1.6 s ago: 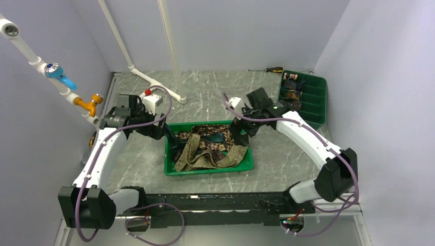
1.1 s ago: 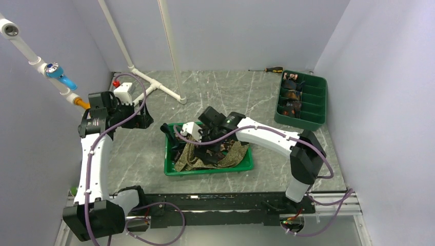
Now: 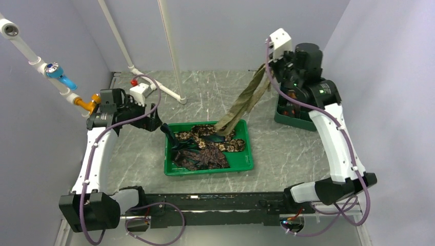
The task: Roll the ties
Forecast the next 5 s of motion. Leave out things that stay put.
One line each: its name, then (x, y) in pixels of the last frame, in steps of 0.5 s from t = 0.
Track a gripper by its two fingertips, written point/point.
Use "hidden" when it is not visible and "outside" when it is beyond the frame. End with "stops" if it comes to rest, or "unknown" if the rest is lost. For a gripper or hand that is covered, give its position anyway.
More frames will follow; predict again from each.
olive-gold patterned tie: (247, 99) (256, 95) (264, 94) (268, 110) (266, 113) (252, 116) (238, 157) (245, 168) (249, 173) (250, 172) (246, 165)
bright green tray of ties: (209, 148) (198, 147) (186, 144) (167, 138) (167, 133) (175, 113) stops
robot's left gripper: (146, 116)/(162, 123) (179, 138)/(185, 153) (145, 137)/(156, 149) (145, 129)/(155, 144) (146, 160)/(153, 173) (159, 125)/(169, 136) (166, 128)/(174, 144) (189, 156)/(187, 174) (193, 160)/(192, 173) (195, 150)/(196, 166) (193, 162)/(193, 162)
robot's right gripper: (273, 64)/(273, 64) (288, 68)/(288, 68) (300, 55)/(300, 55) (279, 84)/(279, 84) (273, 88)/(273, 88) (251, 78)/(251, 78) (258, 139)/(261, 124) (270, 148)/(279, 137) (274, 168)/(284, 158) (277, 160)/(283, 154) (288, 144)/(288, 144)

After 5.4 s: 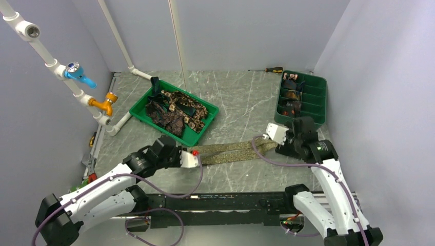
olive-gold patterned tie: (235, 152) (250, 150) (250, 151) (249, 152) (251, 155) (251, 156) (251, 156) (251, 156) (261, 158) (286, 163) (276, 166)
robot's left gripper: (179, 152)/(180, 156) (169, 158)/(170, 171) (172, 156)/(175, 169) (174, 162)/(175, 165) (165, 150)/(165, 156) (161, 146)/(167, 163) (170, 131)/(179, 148) (169, 135)/(178, 151) (168, 134)/(178, 151) (167, 132)/(177, 149) (203, 155)/(204, 174)
robot's right gripper: (293, 148)/(299, 132) (294, 158)/(302, 147) (290, 149)/(294, 146) (297, 160)/(299, 158) (301, 161)/(304, 157) (293, 136)/(303, 127) (299, 149)/(313, 145) (302, 153)/(317, 151) (319, 155)/(319, 155) (350, 135)/(350, 135) (316, 156)/(316, 156)

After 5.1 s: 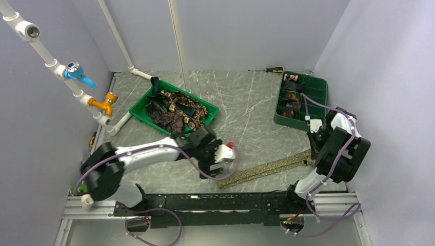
olive-gold patterned tie: (273, 167) (273, 166) (269, 157) (269, 154) (269, 153) (269, 153) (269, 154) (269, 154) (269, 151) stops
robot's left gripper: (215, 159)/(215, 178) (236, 172)/(236, 185) (220, 156)/(219, 161) (214, 153)/(214, 157) (214, 148)/(213, 164) (209, 125)/(214, 144) (213, 140)/(214, 158) (213, 144)/(214, 158) (210, 146)/(212, 157) (207, 138)/(210, 155) (212, 132)/(215, 150)
robot's right gripper: (313, 158)/(313, 158) (309, 159)/(309, 159) (302, 154)/(302, 154) (316, 142)/(316, 142) (316, 135)/(332, 133) (278, 135)/(288, 121) (269, 158)/(269, 140) (268, 162)/(266, 146) (266, 155)/(265, 147) (267, 151)/(268, 136) (254, 117)/(264, 106)

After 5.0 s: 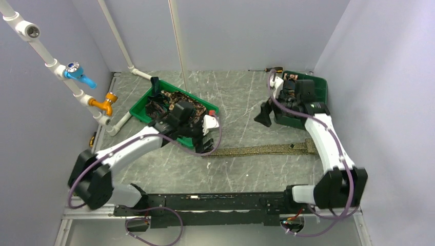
olive-gold patterned tie: (271, 149) (271, 149) (271, 149) (272, 150) (272, 150) (272, 150) (272, 150) (274, 150) (276, 149) stops
robot's left gripper: (212, 131)/(215, 150) (203, 150)/(210, 153) (203, 151)/(209, 152) (203, 153)/(204, 153) (202, 154)/(203, 154) (195, 156)/(202, 157) (197, 156)/(205, 156) (209, 151)/(209, 151) (222, 144)/(222, 144) (242, 152)/(242, 152) (237, 152)/(241, 152)
robot's right gripper: (255, 118)/(266, 106) (236, 124)/(245, 125) (233, 141)/(233, 141) (216, 150)/(216, 150) (213, 157)/(213, 157) (213, 150)/(213, 150) (218, 153)/(218, 153) (218, 153)/(218, 153) (238, 138)/(239, 138) (249, 143)/(253, 144) (248, 148)/(252, 149)

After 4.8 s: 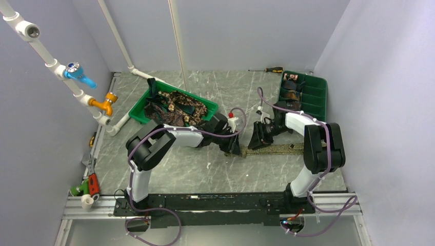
robot's left gripper: (239, 154)/(242, 155) (237, 151)/(239, 151) (237, 152)/(238, 152) (231, 148)/(239, 153) (228, 140)/(231, 158) (231, 141)/(232, 159) (233, 148)/(233, 157) (230, 149)/(230, 156) (233, 147)/(233, 163) (235, 152)/(235, 156) (231, 149)/(231, 153)
robot's right gripper: (249, 147)/(252, 148) (246, 148)/(249, 149) (241, 149)/(245, 150) (242, 149)/(242, 149) (241, 149)/(241, 149) (241, 152)/(241, 152) (241, 144)/(241, 144) (245, 149)/(245, 149) (242, 149)/(242, 149) (252, 143)/(256, 142) (248, 143)/(252, 142)

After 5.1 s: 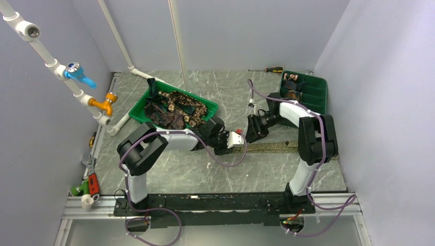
robot's left gripper: (230, 148)/(230, 153) (230, 147)/(230, 153) (213, 145)/(215, 159) (219, 142)/(220, 154) (231, 145)/(231, 151) (232, 147)/(232, 152) (231, 148)/(232, 152) (231, 148)/(231, 152) (228, 145)/(228, 152) stops
robot's right gripper: (244, 142)/(248, 142) (233, 148)/(234, 148) (234, 151)/(234, 152) (234, 151)/(234, 152) (234, 151)/(234, 151) (234, 151)/(234, 151) (238, 143)/(241, 144) (237, 149)/(240, 150) (234, 146)/(234, 146) stops

